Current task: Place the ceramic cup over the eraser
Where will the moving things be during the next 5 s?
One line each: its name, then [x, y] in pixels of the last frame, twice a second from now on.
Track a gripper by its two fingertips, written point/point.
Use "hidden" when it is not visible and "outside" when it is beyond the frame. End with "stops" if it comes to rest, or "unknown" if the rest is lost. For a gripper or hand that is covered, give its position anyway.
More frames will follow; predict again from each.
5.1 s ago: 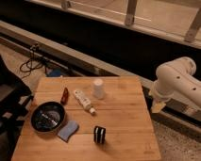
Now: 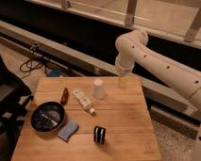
robot's right gripper: [120, 88]/[114, 73] [117, 88]/[111, 73] [114, 88]/[108, 73] [110, 88]/[104, 73] [105, 90]/[100, 74] [100, 90]/[97, 75] [97, 92]/[95, 78] [93, 89]/[93, 86] [93, 91]/[92, 84] [91, 92]/[90, 75] [90, 91]/[88, 73]

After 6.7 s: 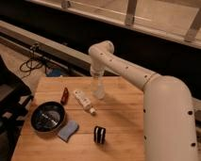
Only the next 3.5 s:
white cup: [99, 89] [99, 89] [99, 89] [99, 89] [98, 88] [97, 89] [95, 91] [95, 93]
robot's right gripper: [94, 91]/[95, 75] [95, 93]/[97, 78] [96, 91]/[96, 82] [95, 87]/[96, 82] [95, 85]/[95, 80] [93, 86]/[93, 85] [93, 88]/[93, 86] [93, 89]/[94, 88]

